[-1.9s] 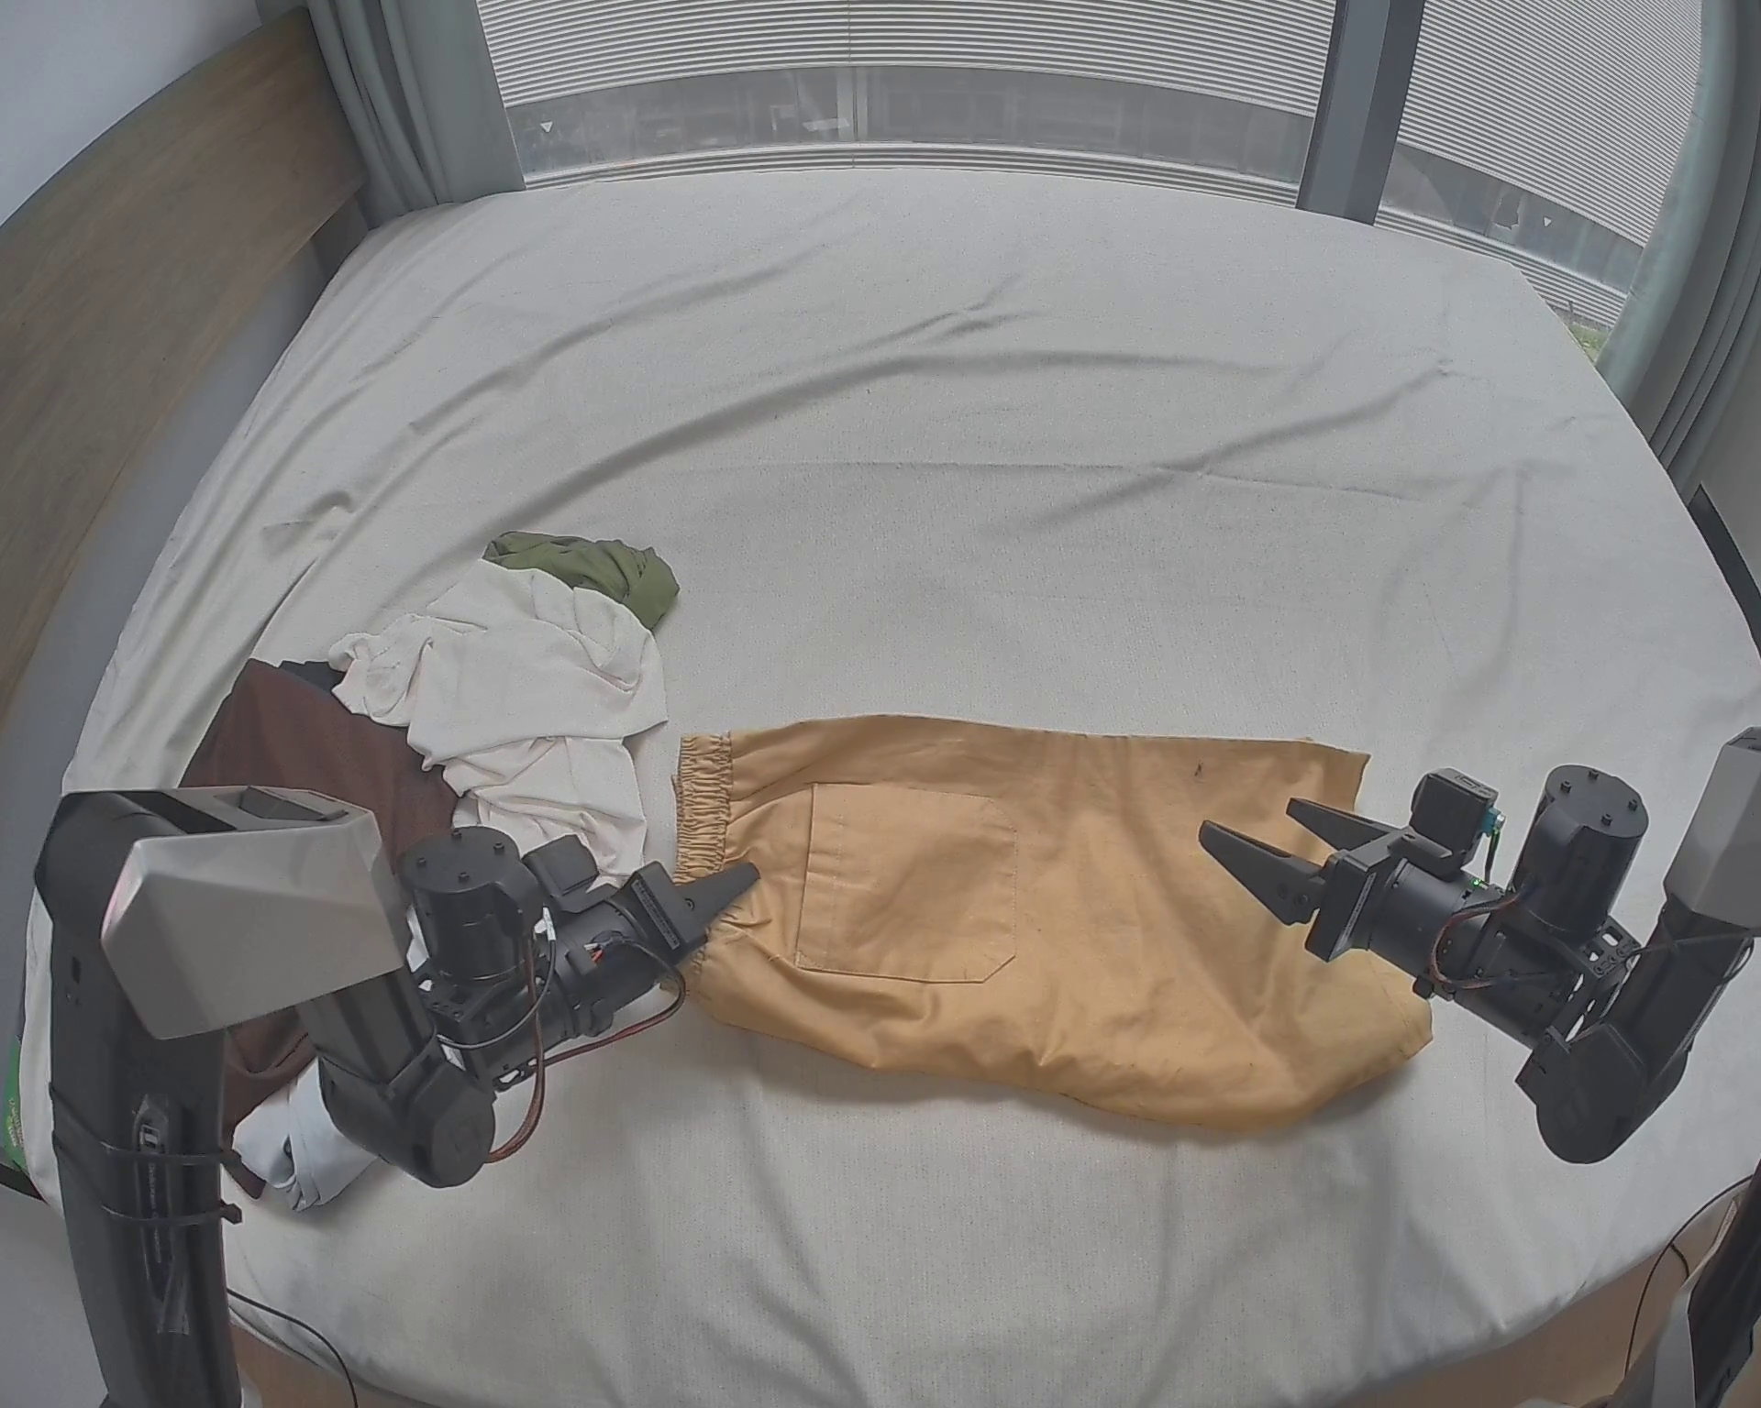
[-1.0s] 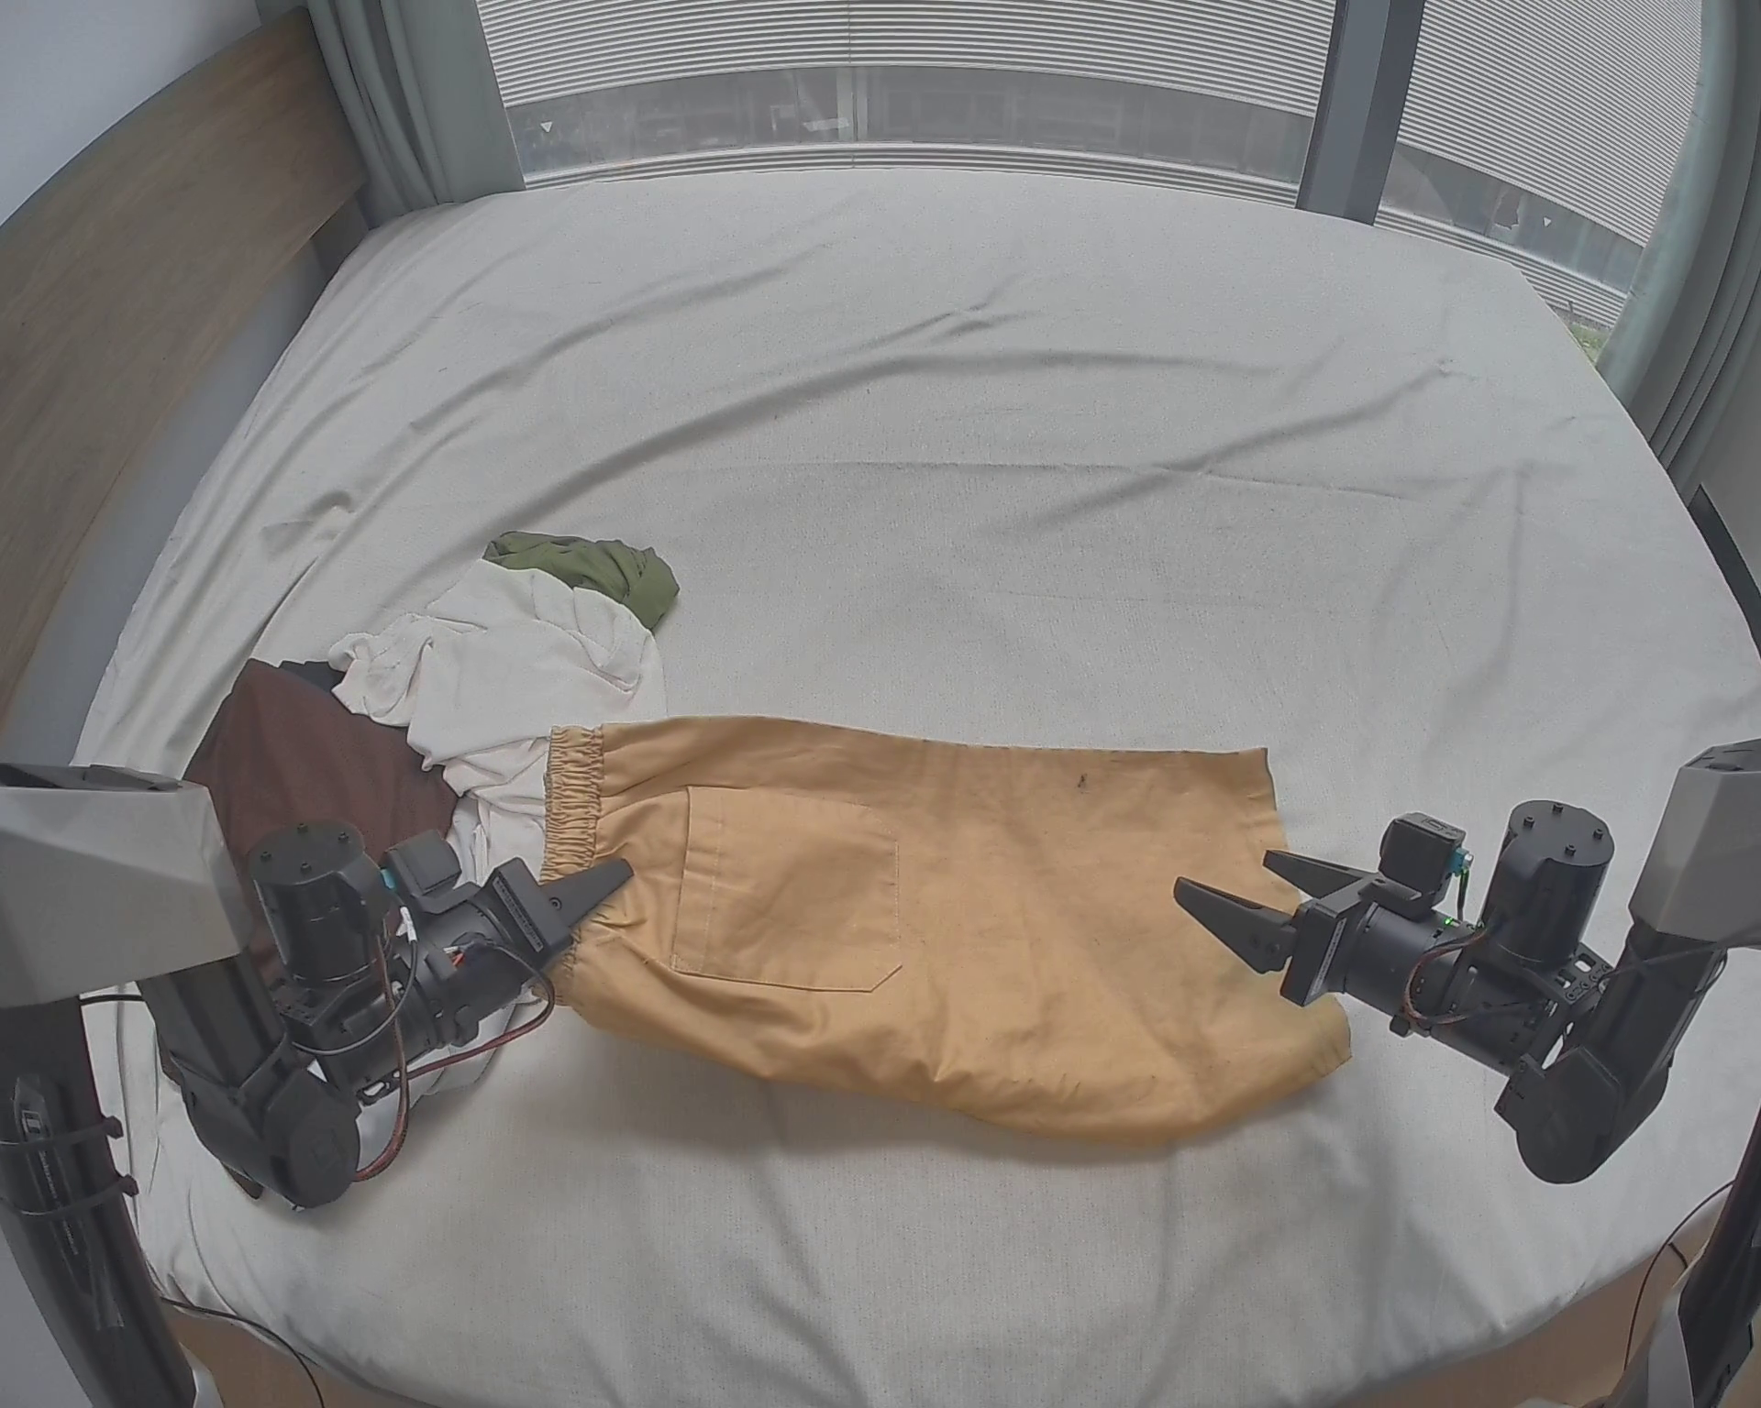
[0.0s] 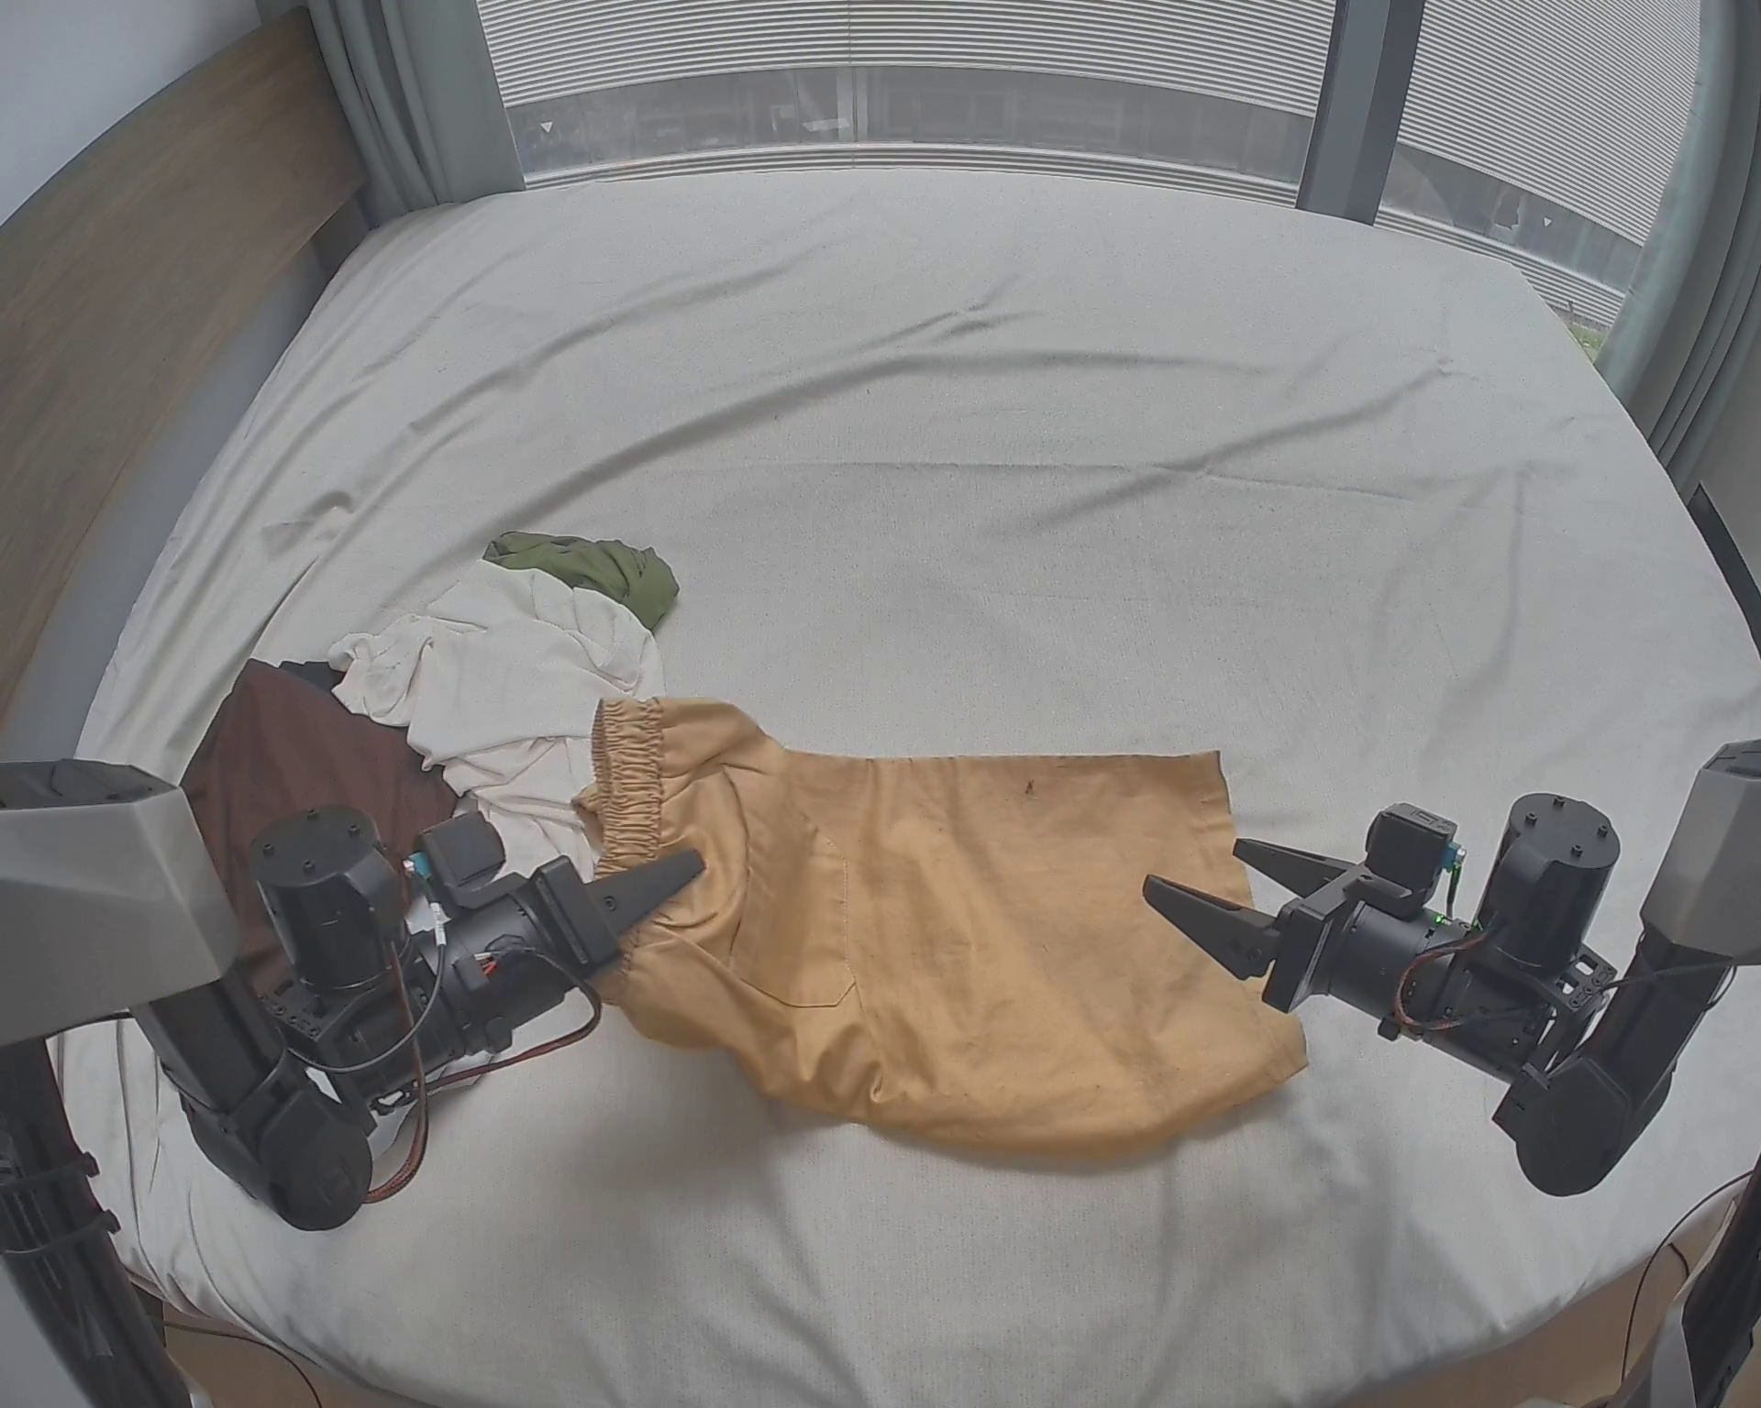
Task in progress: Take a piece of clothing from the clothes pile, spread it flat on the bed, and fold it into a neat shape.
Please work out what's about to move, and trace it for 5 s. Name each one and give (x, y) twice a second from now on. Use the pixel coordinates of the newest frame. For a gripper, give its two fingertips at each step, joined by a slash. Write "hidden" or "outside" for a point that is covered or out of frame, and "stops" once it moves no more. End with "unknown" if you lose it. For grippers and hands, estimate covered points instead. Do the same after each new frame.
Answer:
tan shorts: (955, 930) (1005, 928) (1041, 929) (1056, 933) (1063, 937) stops
robot's left gripper: (697, 865)/(707, 858) (853, 838)/(866, 832) (965, 858)/(980, 853) (1028, 863)/(1043, 858) (1042, 862)/(1092, 845) (1035, 930)/(1140, 901) (903, 891)/(1019, 881) (747, 841)/(863, 855) (718, 844)/(831, 857) (724, 859)/(837, 873) (724, 859)/(837, 874)
robot's right gripper: (1154, 872)/(1243, 836) (1159, 852)/(1248, 817) (1186, 787)/(1272, 760) (1188, 771)/(1274, 745) (1198, 764)/(1283, 740) (1205, 760)/(1290, 738) (1185, 879)/(1273, 849) (1156, 999)/(1247, 971) (1137, 1021)/(1228, 999) (1148, 1006)/(1239, 989) (1180, 991)/(1190, 990)

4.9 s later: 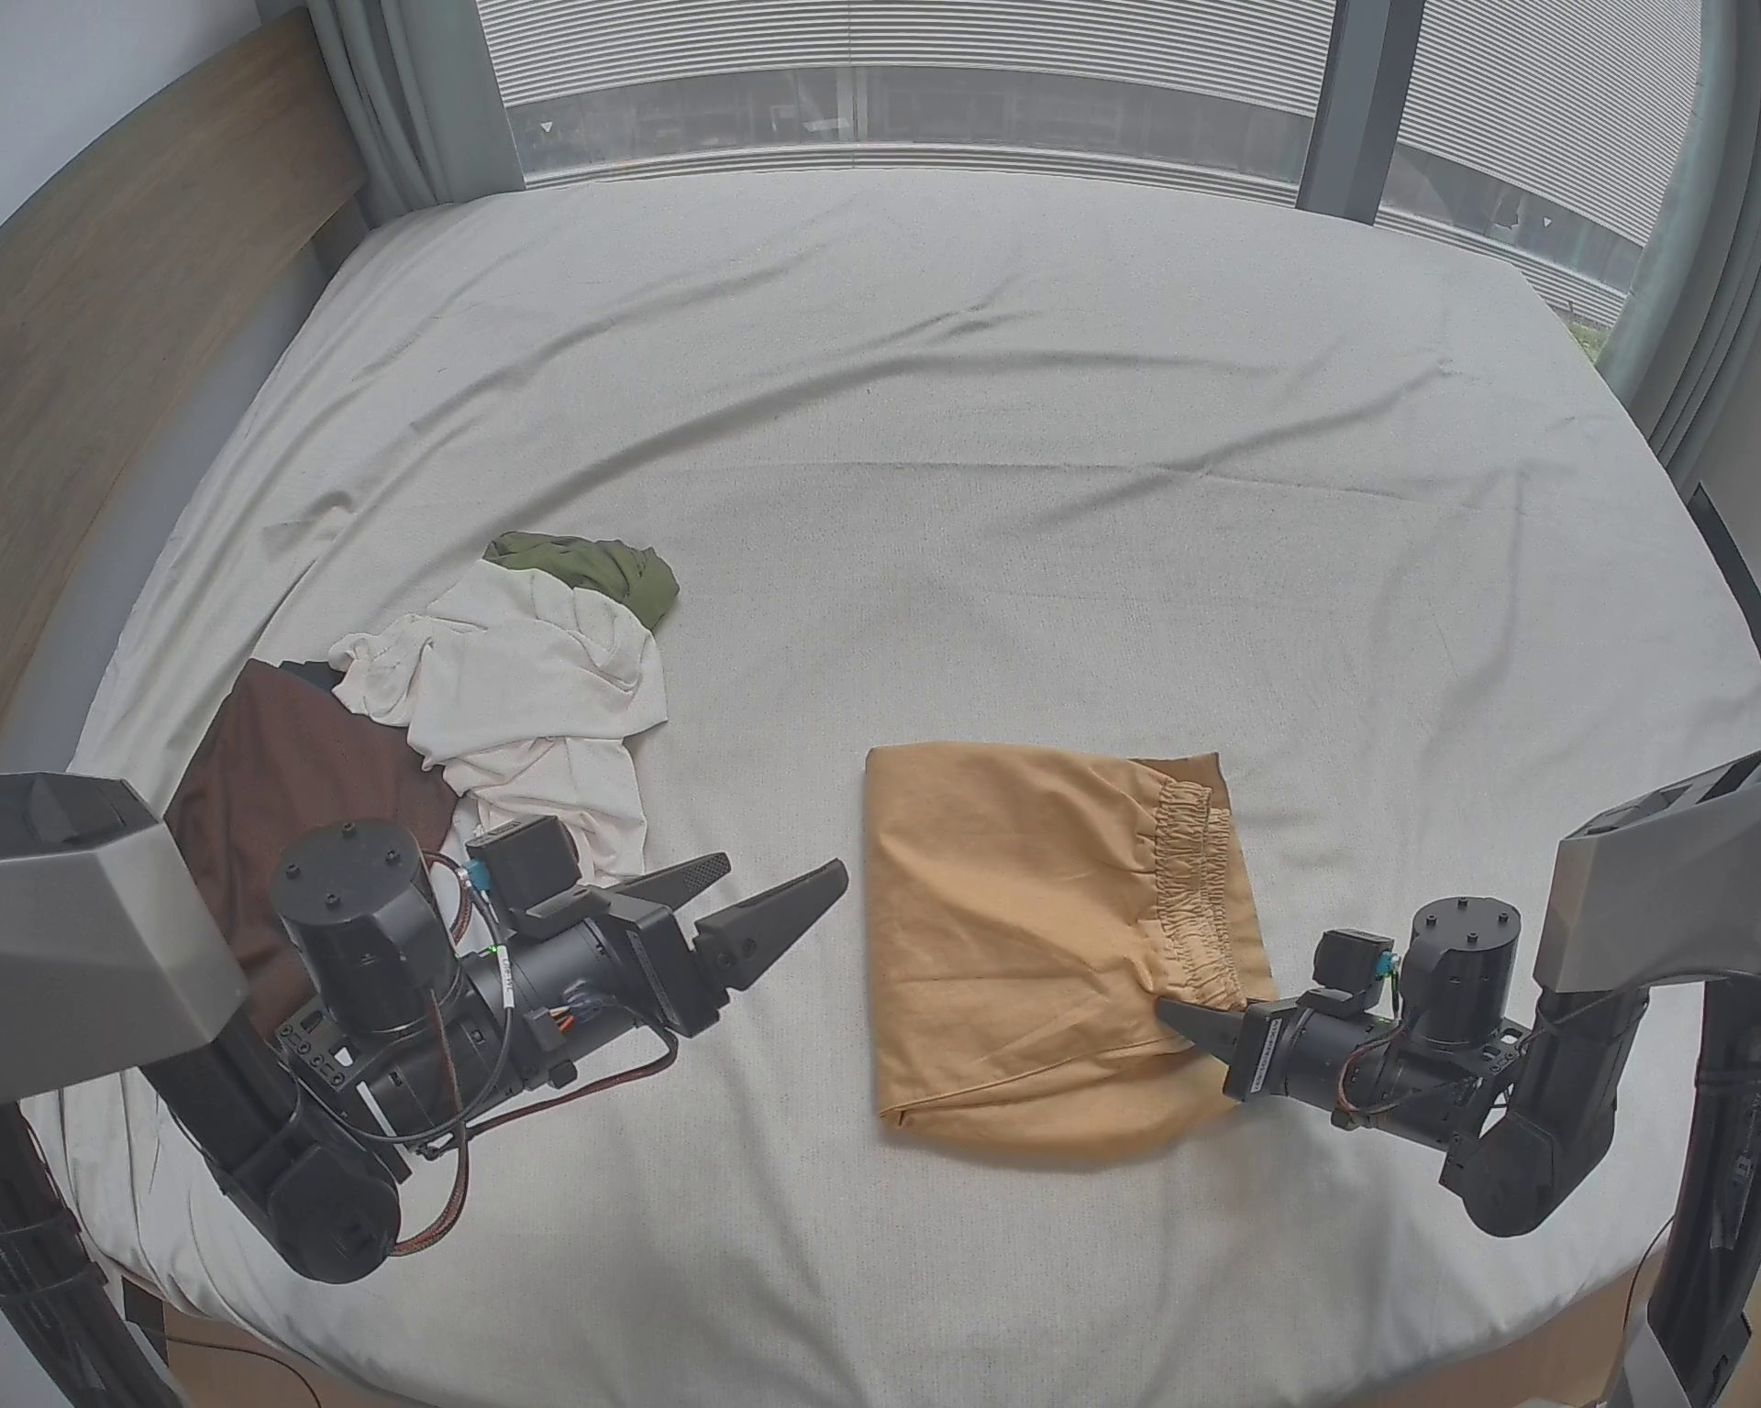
tan shorts: (1068, 949) (1078, 950) (1090, 952) (1095, 957) (1095, 957) (1095, 957) (1095, 957) (1085, 957) (1063, 926) (1040, 878) (1023, 784)
robot's left gripper: (724, 859)/(837, 873) (725, 862)/(838, 877) (725, 863)/(838, 878) (724, 863)/(837, 877) (726, 865)/(838, 879) (726, 864)/(838, 878) (725, 864)/(838, 878) (723, 857)/(836, 871) (698, 820)/(806, 830) (690, 810)/(797, 818) (689, 808)/(797, 816)
robot's right gripper: (1169, 995)/(1198, 991) (1205, 991)/(1215, 989) (1238, 1018)/(1248, 1015) (1208, 1062)/(1280, 1041) (1223, 1046)/(1318, 1027) (1184, 1033)/(1263, 1033) (1150, 1040)/(1225, 1042) (1173, 1048)/(1185, 1048) (1124, 958)/(1136, 955) (1106, 863)/(1118, 860) (1086, 763)/(1099, 762)

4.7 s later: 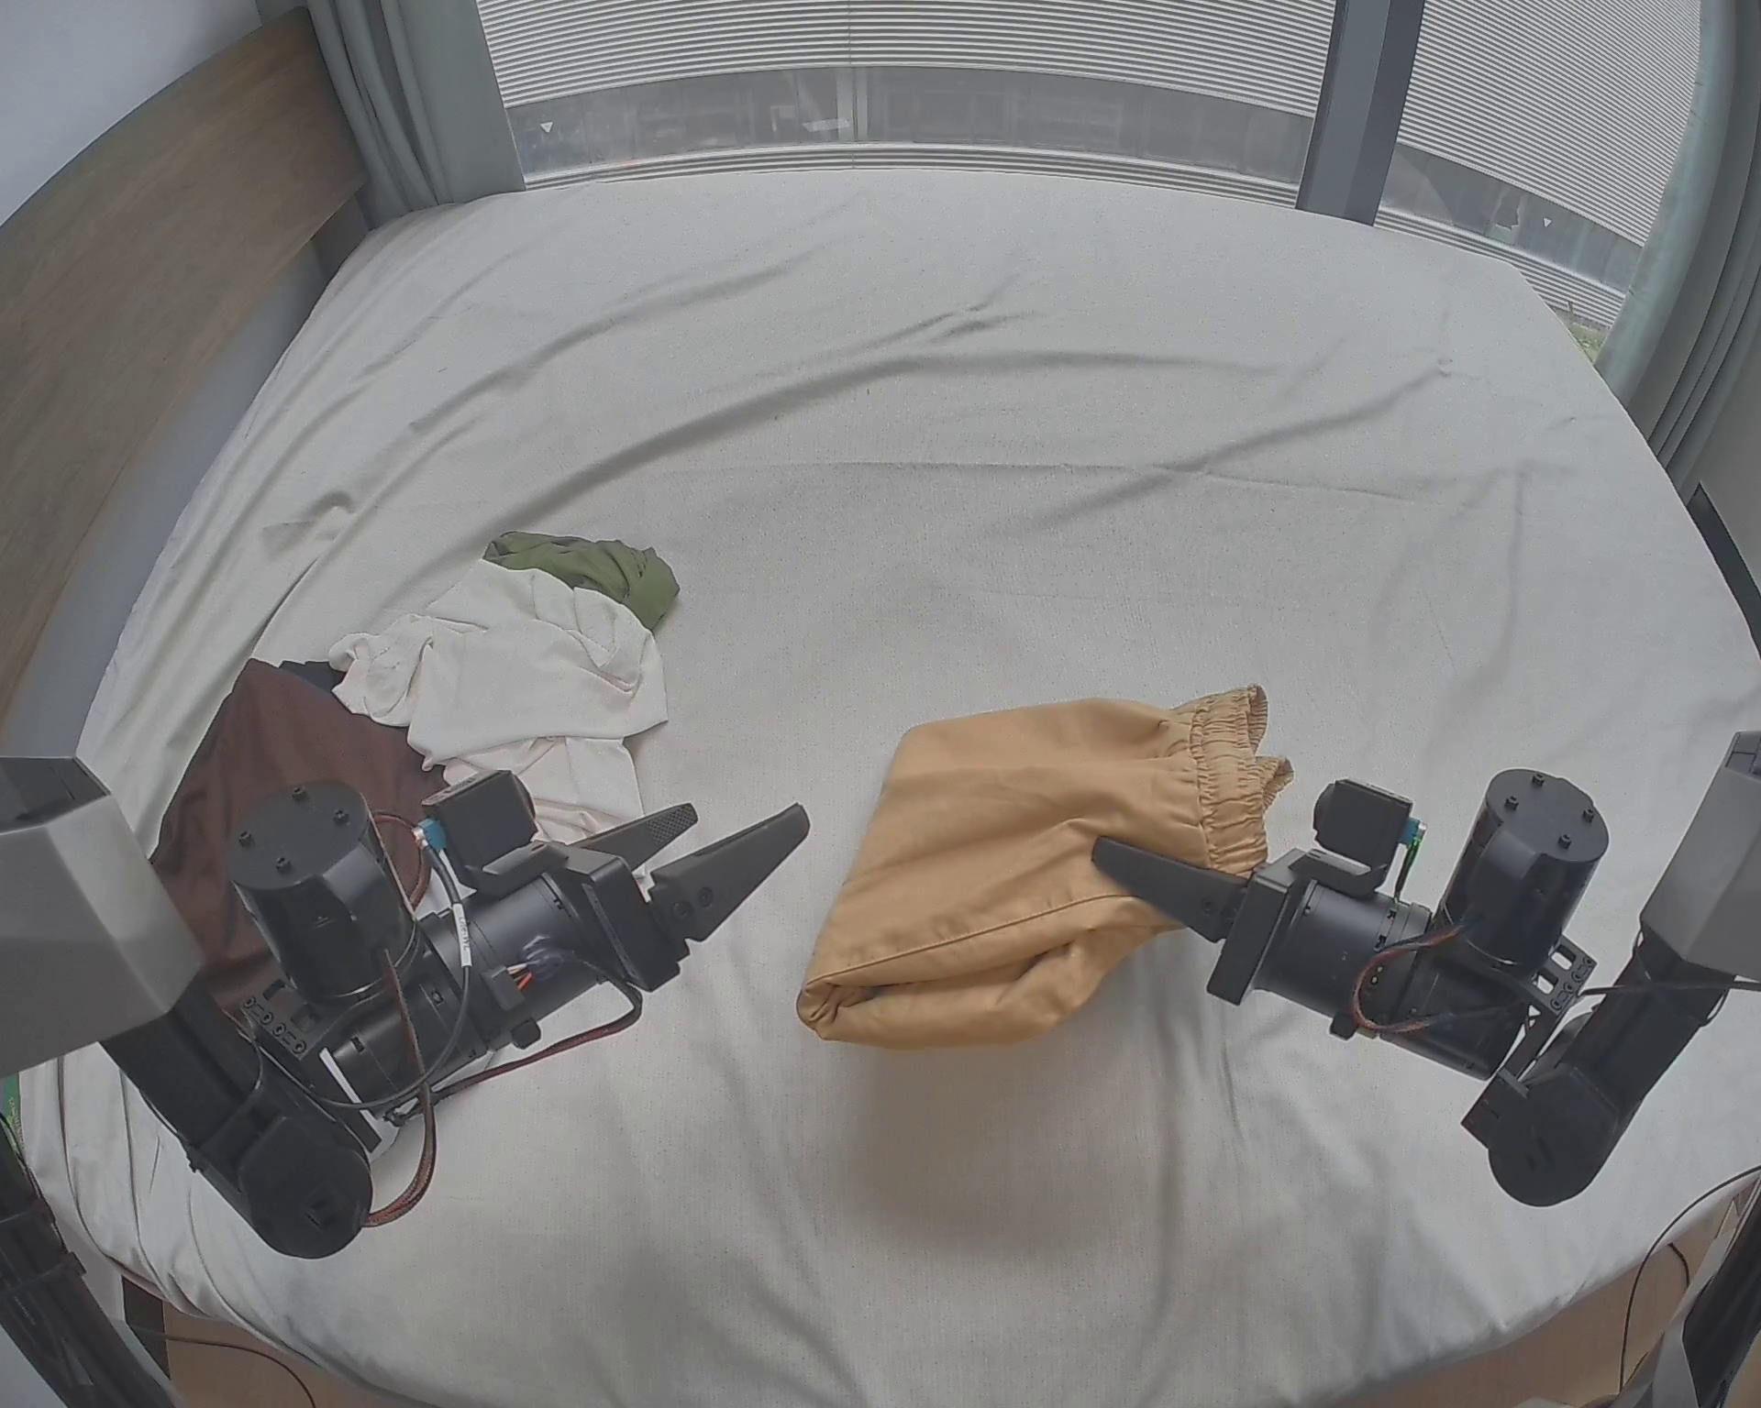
tan shorts: (1032, 861) (1017, 734) (1002, 606) (994, 515) (991, 448) (996, 437) (960, 578) (965, 619) (972, 638) stops
robot's left gripper: (690, 809)/(797, 818) (689, 808)/(797, 816) (688, 803)/(795, 810) (689, 800)/(795, 805) (687, 792)/(793, 796) (688, 794)/(792, 794) (686, 796)/(788, 793) (688, 797)/(791, 794) (687, 791)/(788, 785) (684, 774)/(782, 763) (683, 766)/(782, 755)
robot's right gripper: (1102, 832)/(1113, 829) (1076, 701)/(1088, 702) (1061, 529)/(1075, 534) (1053, 382)/(1066, 390) (1026, 361)/(1038, 368) (1024, 386)/(1036, 393) (1006, 566)/(1017, 570) (1016, 684)/(1029, 687) (1018, 728)/(1102, 740) (1131, 589)/(1213, 612) (1029, 623)/(1113, 641)

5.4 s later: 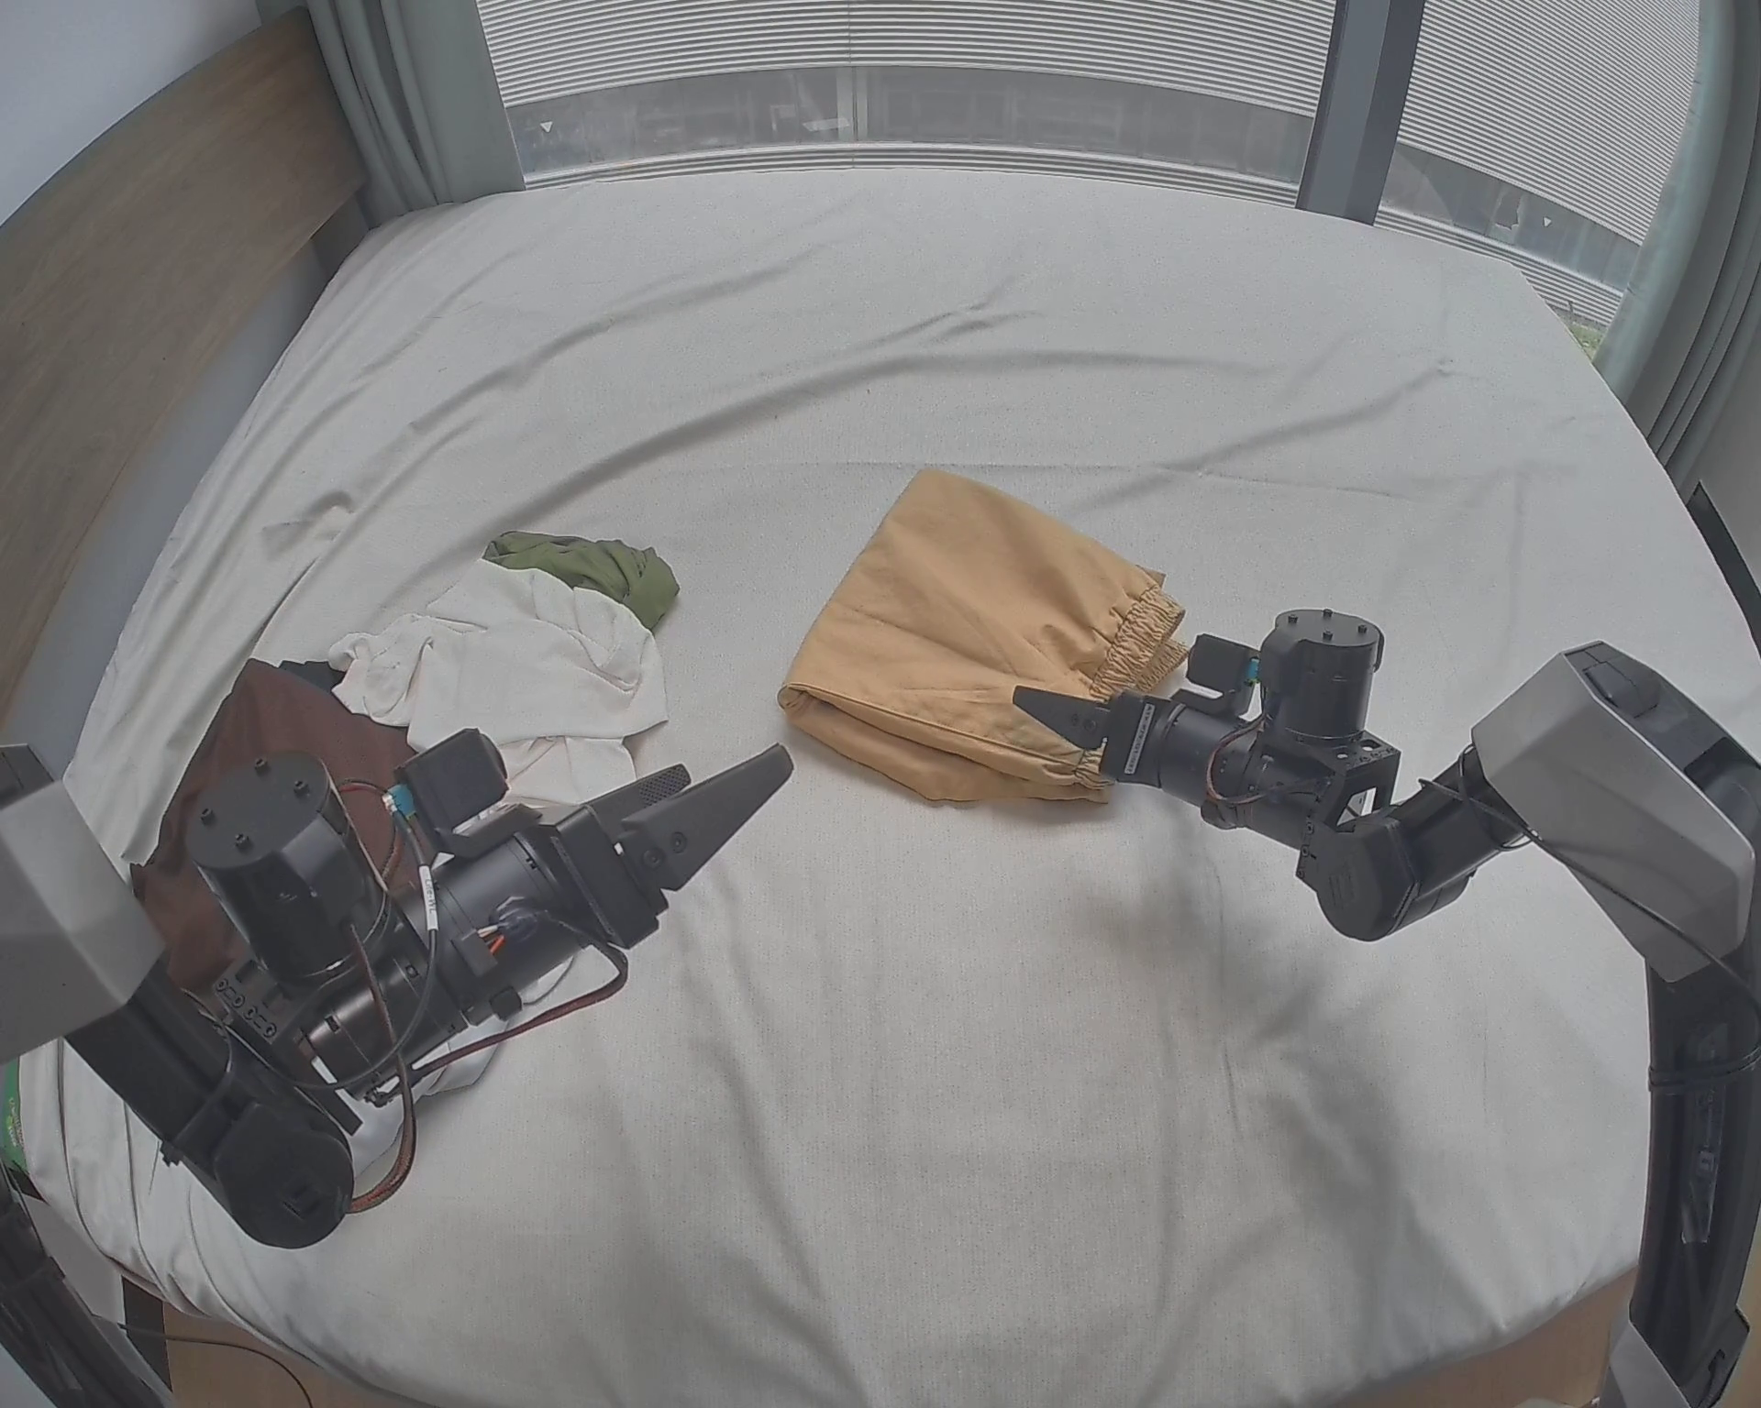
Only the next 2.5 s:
robot's left gripper: (681, 771)/(780, 760) (651, 732)/(747, 725) (501, 869)/(581, 916) (262, 1099)/(339, 1182) (142, 1186)/(251, 1298) (71, 1171)/(192, 1240)
robot's right gripper: (1023, 689)/(1108, 703) (1104, 614)/(1197, 631) (1442, 641)/(1506, 649) (1736, 872)/(1752, 820) (1624, 1219)/(1703, 1119) (1667, 1168)/(1755, 1109)

